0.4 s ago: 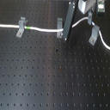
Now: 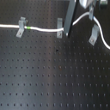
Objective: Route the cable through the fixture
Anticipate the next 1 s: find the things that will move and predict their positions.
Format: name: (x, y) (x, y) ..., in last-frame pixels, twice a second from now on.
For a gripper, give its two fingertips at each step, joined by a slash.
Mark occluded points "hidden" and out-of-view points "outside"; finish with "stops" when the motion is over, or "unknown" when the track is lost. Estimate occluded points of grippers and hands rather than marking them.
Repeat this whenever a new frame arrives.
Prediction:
white cable: (64, 29) (64, 30) (60, 31)
robot gripper: (91, 19)/(92, 16) (88, 18)/(89, 15) (86, 23)/(87, 20)

